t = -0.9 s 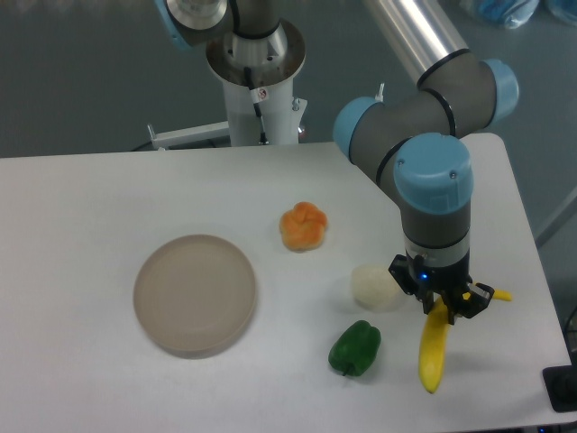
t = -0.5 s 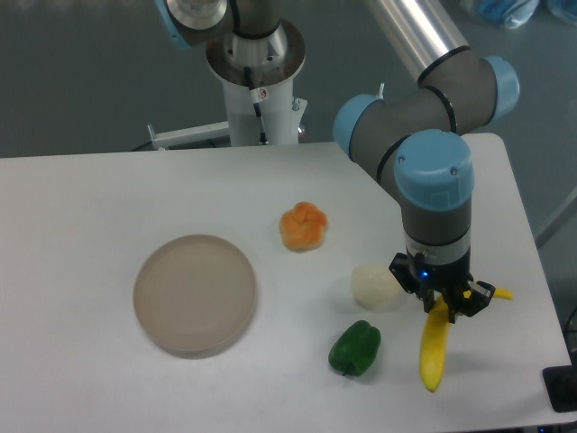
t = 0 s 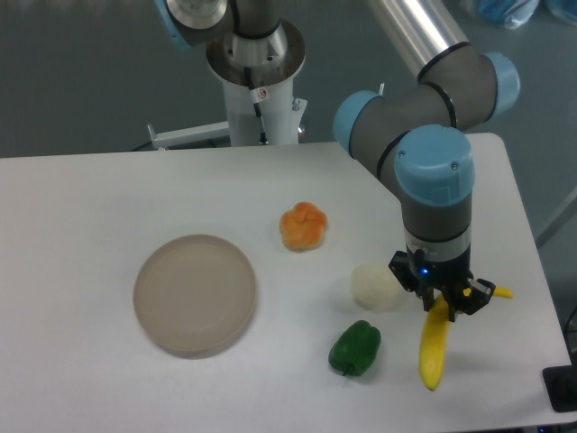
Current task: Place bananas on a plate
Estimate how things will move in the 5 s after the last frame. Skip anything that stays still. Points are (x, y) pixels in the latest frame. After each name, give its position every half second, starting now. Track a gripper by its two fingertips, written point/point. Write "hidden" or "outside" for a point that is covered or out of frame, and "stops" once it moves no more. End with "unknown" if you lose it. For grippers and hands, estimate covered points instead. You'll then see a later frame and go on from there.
yellow banana: (444, 327) (431, 322) (377, 295) (311, 270) (252, 266) (216, 271) (194, 274) (188, 280) stops
gripper: (449, 317)/(429, 308) (444, 315)/(423, 308) (386, 288)/(366, 284) (309, 260)/(291, 257) (247, 261)/(229, 259) (220, 270)/(203, 270) (195, 269)/(179, 265) (192, 277)/(177, 273) (192, 275)/(179, 271) (193, 274)/(179, 269) (203, 277)/(162, 265)

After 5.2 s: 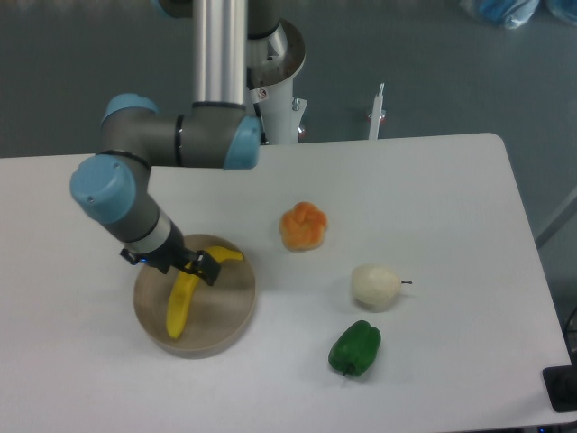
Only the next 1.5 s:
gripper: (206, 278)/(164, 267) (273, 282)/(224, 275) (360, 273)/(309, 260) (391, 266)/(344, 243)

